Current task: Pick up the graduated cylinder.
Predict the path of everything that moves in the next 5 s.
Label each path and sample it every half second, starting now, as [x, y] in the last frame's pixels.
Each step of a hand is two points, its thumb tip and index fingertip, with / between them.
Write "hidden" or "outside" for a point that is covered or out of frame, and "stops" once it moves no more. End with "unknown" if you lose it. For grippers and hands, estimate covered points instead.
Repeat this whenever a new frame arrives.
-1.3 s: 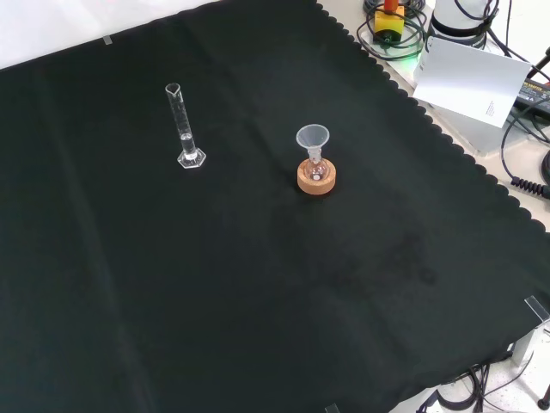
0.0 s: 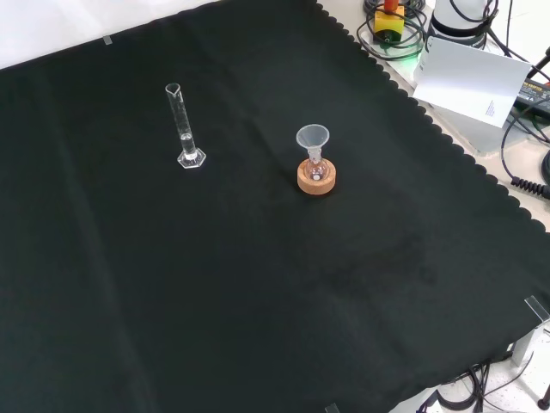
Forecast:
white and black robot hand: outside outside [229, 31]/[171, 17] [218, 45]/[159, 30] [205, 66]/[146, 52] [200, 85]/[142, 73] [202, 92]/[143, 85] [204, 102]/[146, 99] [206, 113]/[150, 113] [205, 121]/[153, 122] [205, 125]/[156, 128]

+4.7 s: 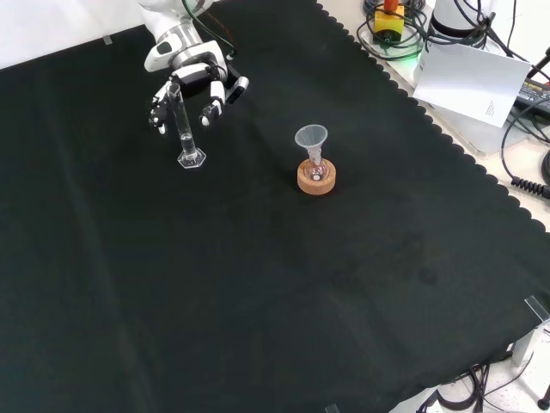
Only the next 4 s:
clear glass graduated cylinder: [183, 127] [183, 127] [183, 127] [183, 126] [182, 125] [186, 121] [190, 111] [199, 92] [212, 74]
white and black robot hand: [205, 123]/[154, 124] [205, 127]/[157, 130] [202, 129]/[158, 132] [196, 128]/[159, 131] [190, 126]/[160, 130] [191, 124]/[170, 128] [195, 117]/[177, 121] [206, 99]/[185, 98] [222, 82]/[199, 81]

